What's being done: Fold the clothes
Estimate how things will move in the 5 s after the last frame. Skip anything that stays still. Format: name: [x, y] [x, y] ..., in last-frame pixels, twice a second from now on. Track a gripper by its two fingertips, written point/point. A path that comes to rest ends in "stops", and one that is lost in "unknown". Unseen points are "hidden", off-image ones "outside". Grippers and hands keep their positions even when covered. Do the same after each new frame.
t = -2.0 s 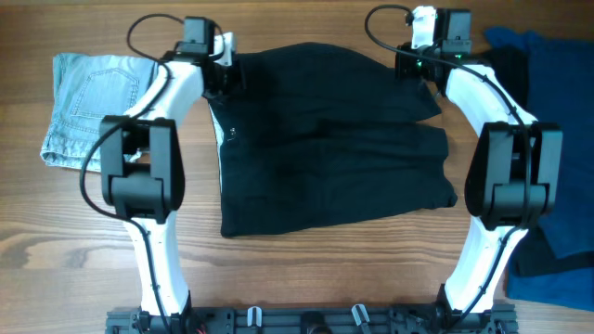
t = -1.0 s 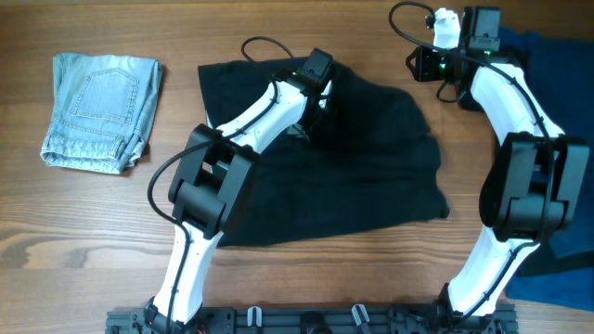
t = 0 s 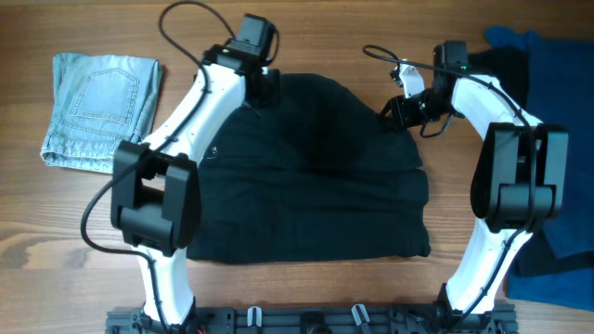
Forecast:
black shorts: [308, 172] [310, 169] [315, 169] [318, 169] [318, 169] [319, 168] [319, 168] [319, 168] [319, 168] [317, 151] [317, 131]
robot's left gripper: [262, 97]/[271, 97] [231, 109]/[239, 108] [237, 104]/[245, 102] [237, 105]/[244, 103] [236, 105]/[243, 103] [236, 105]/[243, 103] [236, 105]/[243, 104] [232, 91]/[235, 91] [236, 110]/[239, 110] [246, 76]/[248, 76] [251, 48]/[256, 47]
robot's right gripper: [379, 120]/[388, 118] [382, 124]/[382, 124] [430, 121]/[431, 121] [481, 103]/[481, 103] [425, 81]/[440, 84] [409, 105]/[409, 105] [492, 73]/[495, 73] [427, 80]/[428, 81] [400, 105]/[400, 105] [398, 82]/[402, 82] [396, 50]/[411, 51]

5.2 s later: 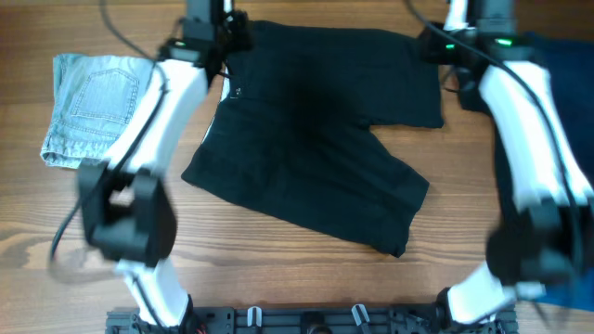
black shorts: [316, 129] [316, 129] [317, 127] [343, 126] [349, 126] [342, 128] stops
robot's left gripper: [233, 25]/[243, 24] [220, 112]/[232, 111] [219, 114]/[231, 113] [218, 109]/[234, 107] [242, 123]/[266, 122] [238, 140]/[243, 139] [229, 113]/[252, 108] [231, 148]/[253, 143] stops
robot's right gripper: [421, 42]/[443, 45] [408, 168]/[408, 168] [402, 168]/[402, 168] [444, 127]/[453, 132] [454, 97]/[483, 109] [457, 117]/[482, 127] [438, 166]/[459, 178] [443, 150]/[457, 164] [453, 143]/[456, 146] [456, 130]/[456, 130] [448, 117]/[466, 121]

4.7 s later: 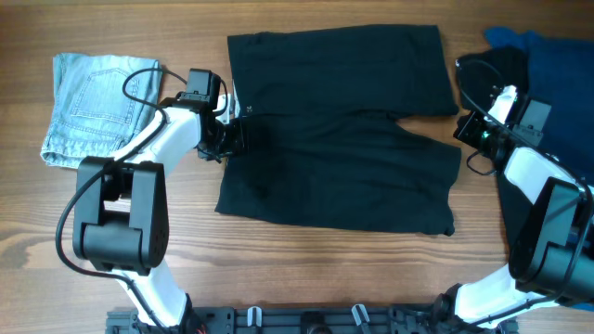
robot's left gripper: [230, 152]/[252, 147] [229, 152]/[253, 147] [229, 152]/[253, 147] [228, 114]/[246, 111] [272, 108]/[275, 107] [250, 109]/[251, 109] [249, 134]/[249, 134] [236, 145]/[237, 145] [219, 156]/[222, 156] [237, 118]/[256, 117] [274, 108]/[274, 108]
robot's right gripper: [461, 121]/[461, 121] [439, 114]/[464, 116] [444, 121]/[444, 121] [438, 126]/[471, 140] [427, 115]/[428, 115] [429, 120]/[431, 120] [433, 171]/[434, 171] [443, 157]/[447, 159] [440, 163]/[460, 176] [451, 124]/[488, 152] [455, 109]/[491, 136]

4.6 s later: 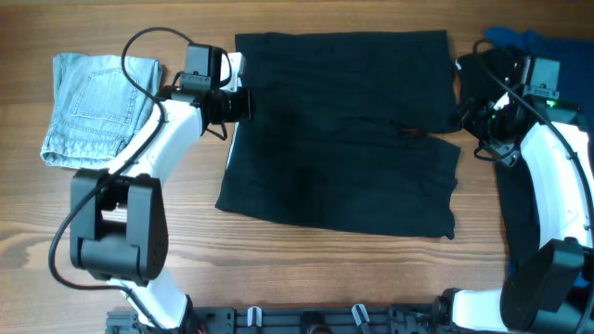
black shorts: [339, 133] [331, 130] [323, 128] stops
robot's left gripper: [248, 105]/[255, 105] [270, 108]/[270, 108] [242, 101]/[242, 101] [223, 92]/[232, 89] [204, 167]/[225, 160] [185, 153]/[208, 145] [184, 154]/[211, 145] [185, 155]/[211, 147] [189, 205]/[219, 186] [205, 209]/[216, 197] [213, 213]/[213, 212]
robot's right gripper: [453, 116]/[490, 143] [455, 109]/[491, 136] [455, 109]/[491, 136] [455, 108]/[491, 136] [425, 141]/[449, 164] [399, 211]/[419, 238] [410, 212]/[427, 236] [410, 222]/[410, 223] [410, 222]/[410, 222] [410, 221]/[410, 221] [418, 220]/[418, 221]

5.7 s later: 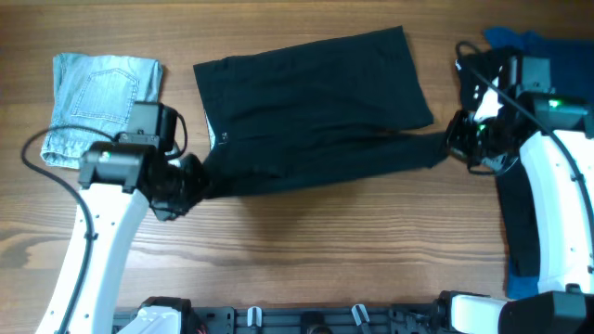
black shorts: [314, 119] [320, 95] [313, 92] [311, 90] [309, 87] stops
robot's left gripper: [203, 198]/[203, 197] [197, 113]/[197, 113] [190, 82]/[190, 82] [199, 67]/[199, 67] [193, 76]/[208, 66] [209, 45]/[217, 42] [228, 62]/[232, 60] [226, 49]/[232, 47] [215, 90]/[220, 88] [181, 136]/[210, 119] [187, 137]/[216, 123]
robot's right gripper: [446, 147]/[446, 147] [448, 78]/[448, 78] [420, 57]/[420, 57] [404, 47]/[404, 47] [386, 47]/[403, 51] [386, 34]/[395, 35] [364, 52]/[364, 52] [363, 34]/[373, 33] [402, 75]/[402, 75] [389, 105]/[395, 105] [416, 108]/[446, 115]

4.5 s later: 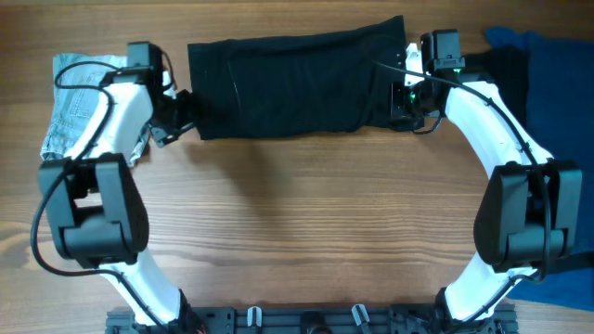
black shorts: [306, 83] [306, 83] [306, 83] [306, 83] [307, 85] [309, 86] [311, 86] [313, 87] [315, 94] [317, 103] [317, 109]
robot's left gripper: [181, 136]/[210, 119] [187, 137]/[216, 123] [190, 139]/[218, 125] [209, 137]/[235, 127] [212, 136]/[234, 128] [211, 130]/[223, 127] [190, 131]/[208, 126] [226, 105]/[235, 103] [236, 122]/[239, 122] [224, 118]/[225, 118] [230, 125]/[230, 125]
robot's right gripper: [389, 105]/[395, 105] [416, 108]/[446, 115] [408, 106]/[436, 111] [403, 106]/[433, 110] [412, 108]/[417, 108] [421, 112]/[422, 112] [419, 114]/[451, 116] [422, 99]/[423, 99] [415, 138]/[415, 138] [416, 131]/[417, 131] [390, 120]/[390, 120]

